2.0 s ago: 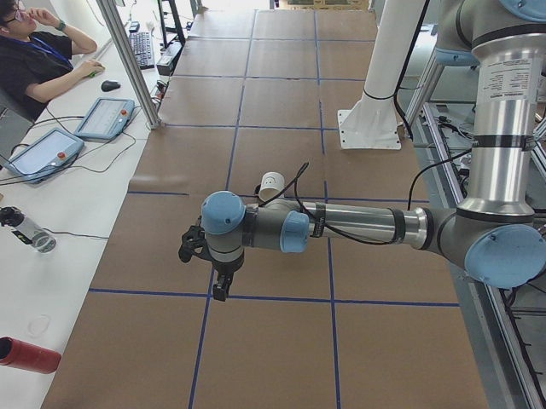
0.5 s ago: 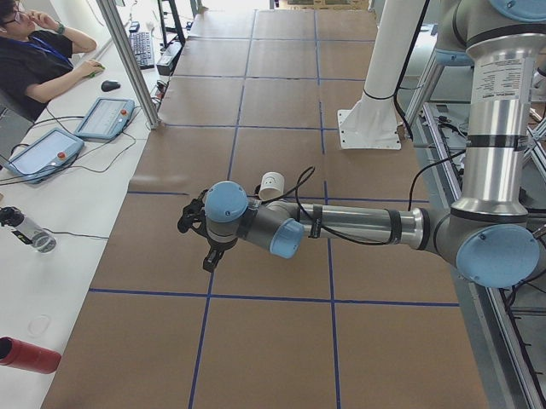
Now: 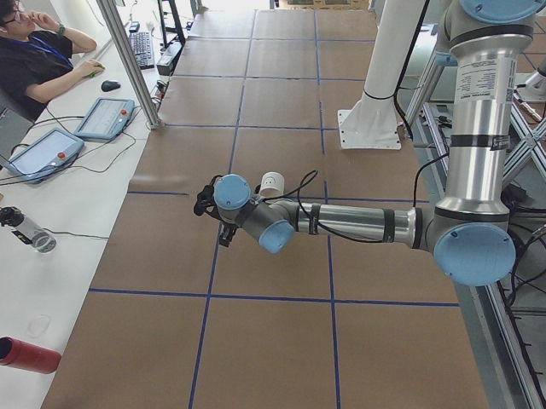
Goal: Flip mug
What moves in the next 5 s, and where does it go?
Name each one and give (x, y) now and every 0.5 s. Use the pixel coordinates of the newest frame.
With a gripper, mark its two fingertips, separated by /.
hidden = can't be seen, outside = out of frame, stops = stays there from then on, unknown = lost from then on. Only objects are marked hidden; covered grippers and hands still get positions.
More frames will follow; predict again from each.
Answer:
black robot gripper: (223, 246)/(227, 241) (238, 231)/(243, 225) (248, 225)/(254, 221) (256, 216)/(263, 213) (263, 204)/(271, 202) (267, 195)/(276, 195) (268, 192)/(276, 192) (269, 190)/(275, 190) (265, 174)/(270, 173) (258, 151)/(263, 150) (255, 130)/(260, 129)

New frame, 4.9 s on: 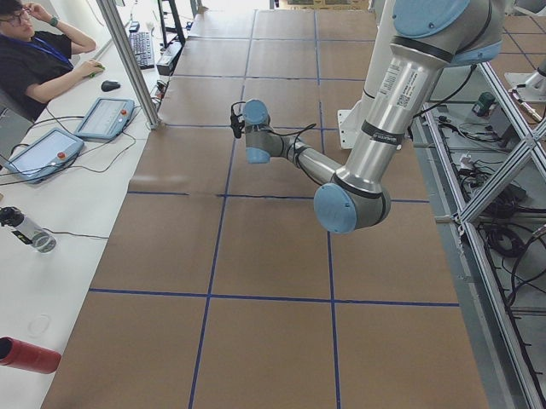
white mug with black handle: hidden hidden (271, 113) (276, 116) (281, 119) stops
black robot gripper: (253, 134)/(258, 133) (262, 119)/(266, 117) (269, 110)/(272, 107) (274, 113)/(276, 110) (278, 116)/(281, 112) (279, 116)/(282, 112) (278, 114)/(281, 110) (277, 112)/(280, 108) (261, 130)/(264, 126) (240, 159)/(243, 155) (232, 223)/(235, 218)

